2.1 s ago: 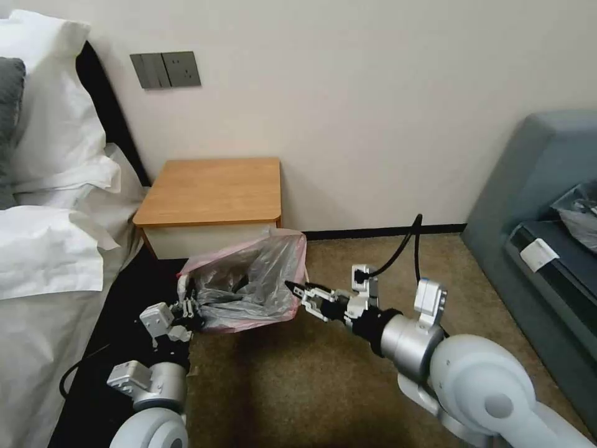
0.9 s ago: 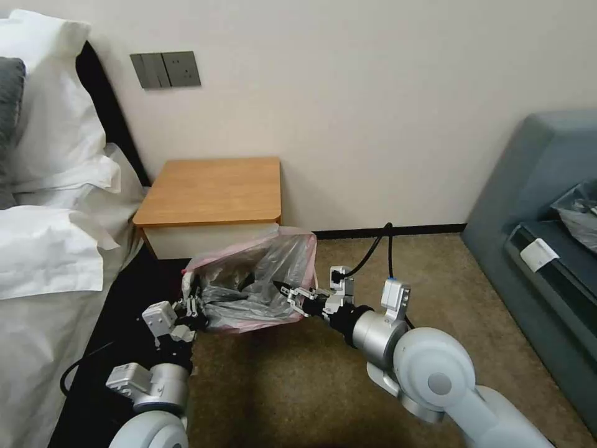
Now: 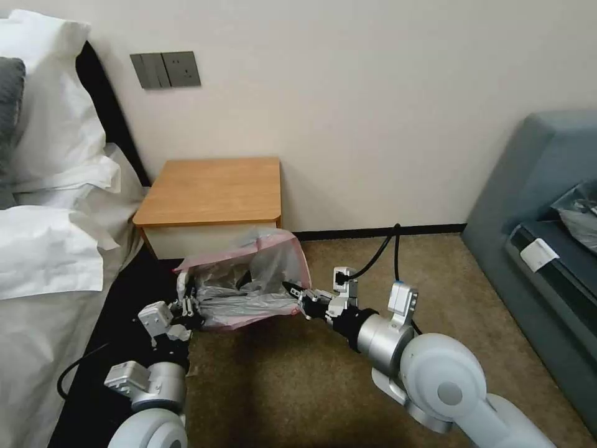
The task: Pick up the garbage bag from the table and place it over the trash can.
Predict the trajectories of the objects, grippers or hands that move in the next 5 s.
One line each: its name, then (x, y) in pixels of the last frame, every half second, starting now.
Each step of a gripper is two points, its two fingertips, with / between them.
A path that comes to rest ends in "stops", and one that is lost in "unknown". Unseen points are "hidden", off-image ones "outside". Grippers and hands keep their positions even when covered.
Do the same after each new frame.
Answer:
robot's right gripper: (285, 285)/(285, 285) (290, 291)/(290, 291) (299, 292)/(298, 292) (325, 284)/(304, 282) (349, 291)/(313, 285) (349, 288)/(312, 281) (351, 296)/(315, 288) (347, 287)/(314, 279) (345, 273)/(313, 266) (358, 257)/(323, 256) (332, 262)/(299, 295)

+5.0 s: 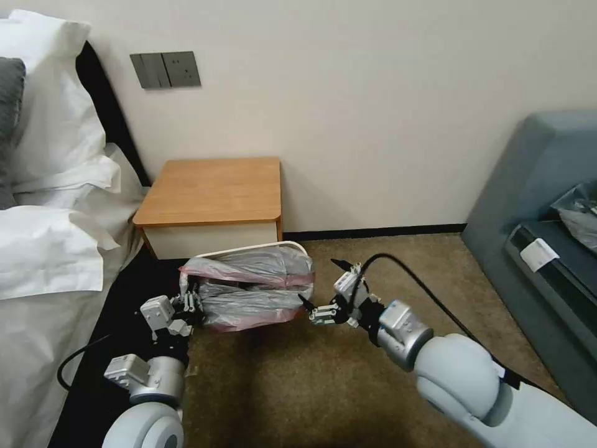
gray garbage bag with pink rim: (248, 287) (250, 289) (254, 290) (259, 291) (264, 292) (269, 293) (273, 292) (271, 290) (268, 291) (264, 297) (261, 287)
pale green trash can: (249, 286) (251, 287) (255, 290) (260, 294) (265, 296) (269, 298) (274, 300) (271, 298) (267, 295) (264, 297) (261, 292)
robot's left gripper: (191, 273)/(194, 272) (193, 273)/(196, 272) (196, 271)/(200, 271) (201, 276)/(204, 275) (204, 275)/(208, 275) (213, 276)/(216, 276) (221, 277)/(224, 277) (215, 279)/(218, 279) (210, 278)/(213, 278) (207, 275)/(210, 275) (203, 274)/(206, 273)
robot's right gripper: (332, 262)/(299, 295) (332, 257)/(299, 290) (335, 244)/(301, 274) (337, 218)/(302, 245) (343, 209)/(311, 233) (336, 227)/(310, 247) (333, 239)/(311, 259) (337, 239)/(314, 261) (344, 251)/(320, 270) (345, 270)/(322, 295) (355, 272)/(328, 299)

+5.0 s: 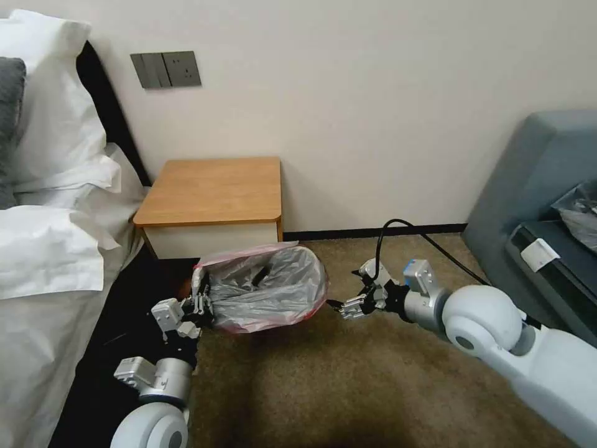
gray garbage bag with pink rim: (261, 287) (264, 289) (267, 291) (271, 293) (269, 292) (267, 291) (265, 293) (281, 320) (293, 344) (294, 349) (296, 352)
pale green trash can: (261, 292) (264, 294) (267, 295) (270, 297) (269, 296) (267, 296) (266, 298) (281, 327) (293, 352) (294, 358) (296, 361)
robot's left gripper: (203, 274)/(206, 273) (206, 275)/(209, 274) (213, 274)/(216, 273) (215, 272)/(218, 271) (215, 269)/(218, 268) (215, 268)/(218, 268) (211, 275)/(214, 274) (225, 307)/(228, 306) (241, 332)/(244, 331) (244, 338)/(247, 338) (237, 345)/(254, 340)
robot's right gripper: (355, 272)/(328, 299) (340, 215)/(310, 251) (260, 275)/(256, 299) (251, 286)/(251, 286) (254, 286)/(254, 286) (257, 285)/(257, 285) (260, 277)/(260, 277) (325, 227)/(310, 238) (376, 240)/(335, 254) (388, 248)/(343, 260) (390, 247)/(345, 259)

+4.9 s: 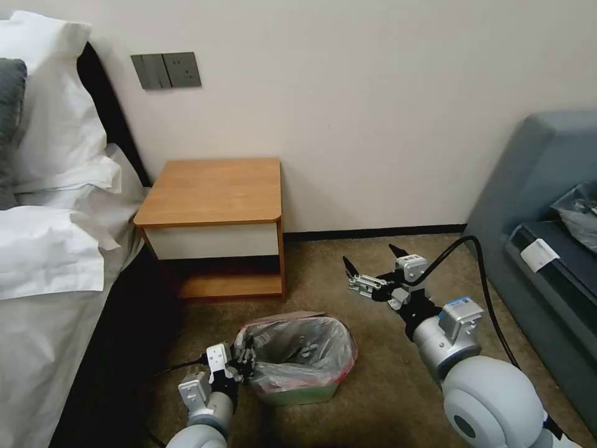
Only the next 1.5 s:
robot's left gripper: (238, 345)/(253, 340) (220, 345)/(256, 337) (193, 315)/(236, 311) (154, 301)/(203, 299)
robot's right gripper: (390, 247)/(345, 259) (388, 248)/(343, 259) (397, 255)/(352, 263) (439, 300)/(390, 306)

